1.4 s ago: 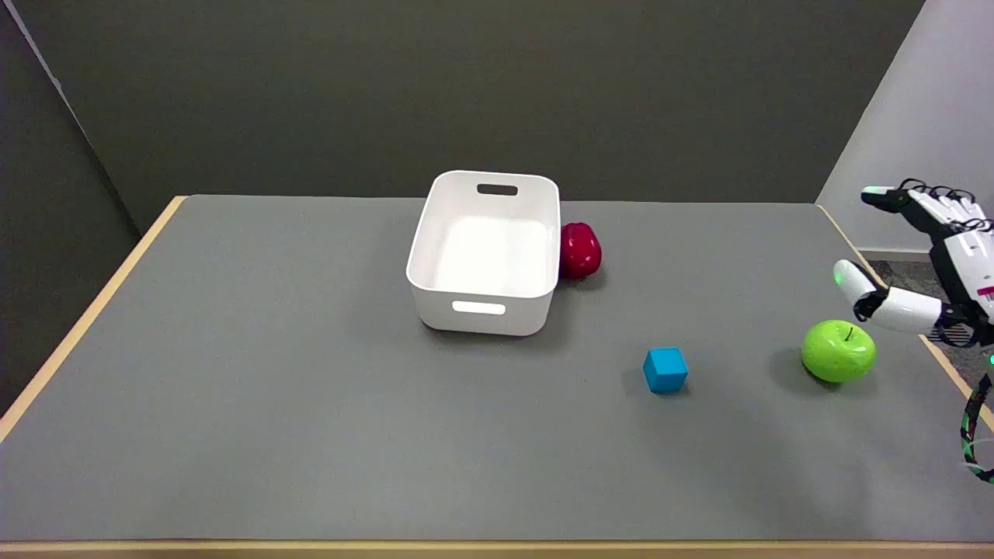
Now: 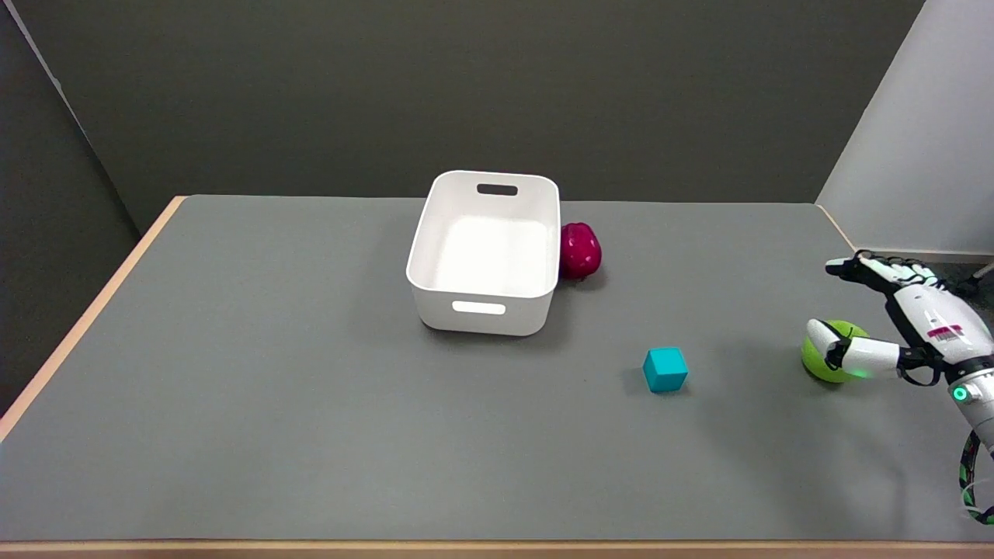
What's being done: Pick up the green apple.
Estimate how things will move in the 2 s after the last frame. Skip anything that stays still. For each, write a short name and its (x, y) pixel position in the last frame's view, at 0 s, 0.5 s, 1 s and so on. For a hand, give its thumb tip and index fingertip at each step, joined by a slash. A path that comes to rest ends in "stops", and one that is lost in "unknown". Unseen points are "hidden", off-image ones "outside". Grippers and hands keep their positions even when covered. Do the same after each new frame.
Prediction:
white five-fingered robot hand: (811, 326)/(828, 267) (802, 334)/(816, 277) (805, 344)/(817, 288) (811, 354)/(820, 298) (817, 364)/(824, 309)

